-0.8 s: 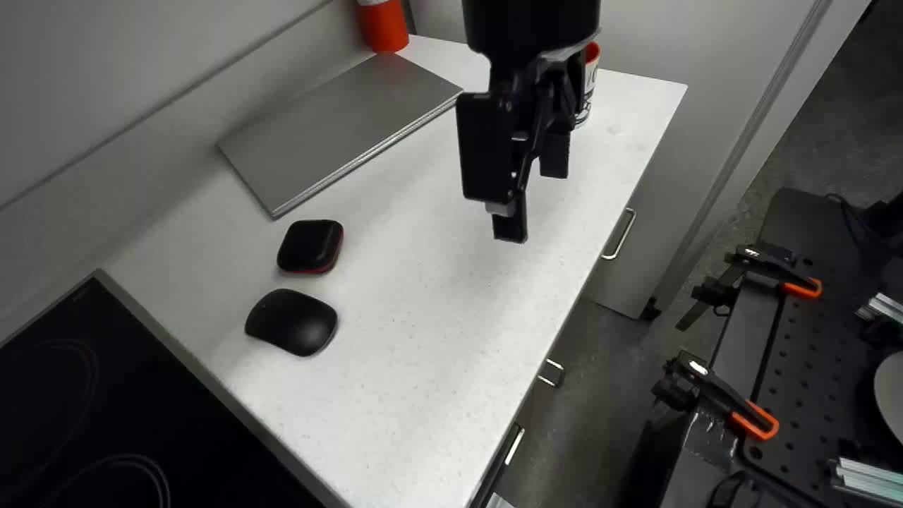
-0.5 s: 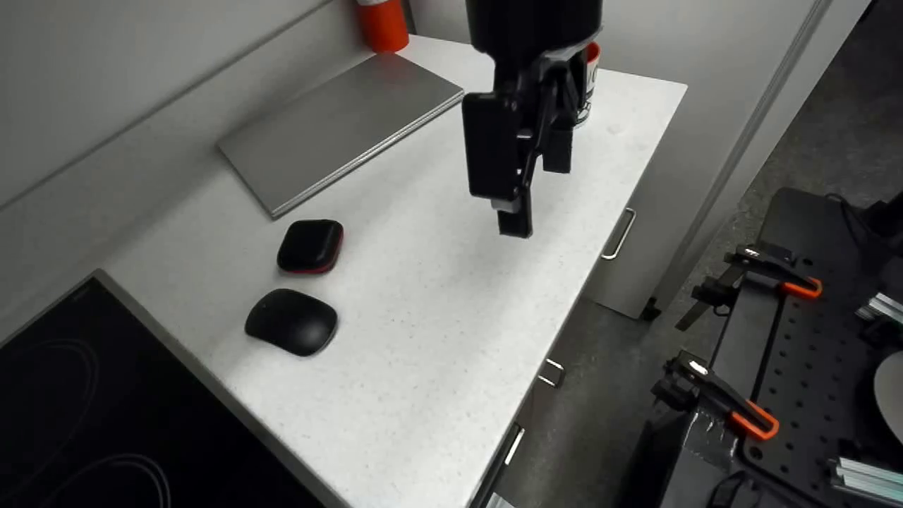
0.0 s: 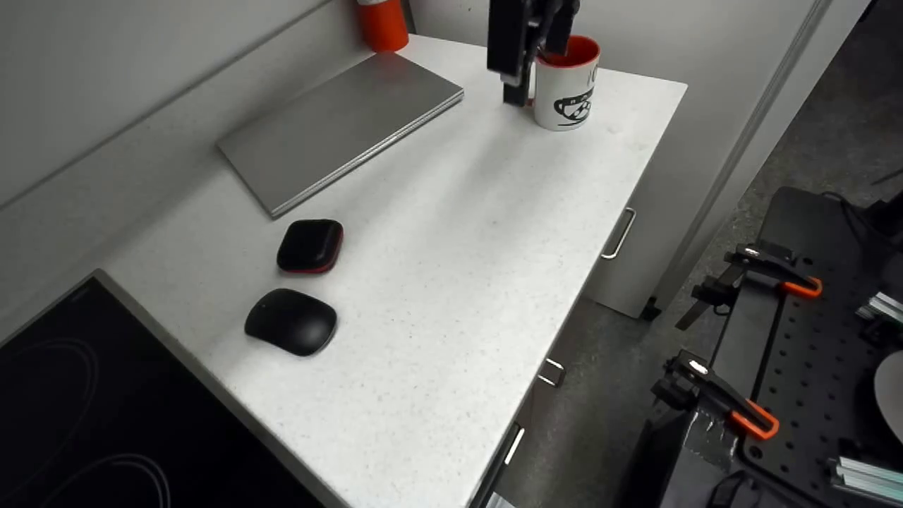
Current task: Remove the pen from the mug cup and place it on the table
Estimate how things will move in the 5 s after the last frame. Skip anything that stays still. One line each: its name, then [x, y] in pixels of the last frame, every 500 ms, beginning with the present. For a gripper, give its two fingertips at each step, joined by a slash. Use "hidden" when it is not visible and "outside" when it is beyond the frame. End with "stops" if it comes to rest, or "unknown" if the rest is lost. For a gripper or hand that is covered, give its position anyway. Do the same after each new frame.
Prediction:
black and silver pen: hidden hidden hidden [553, 73] [553, 73] [553, 73] [551, 74] [549, 75] [556, 32] hidden hidden
black robot gripper: [515, 103]/[556, 54] [514, 83]/[557, 38] [514, 64]/[558, 23] [513, 52]/[558, 15] [510, 56]/[557, 22] [508, 59]/[556, 29] [516, 55]/[546, 37] [524, 51]/[535, 45] outside outside outside

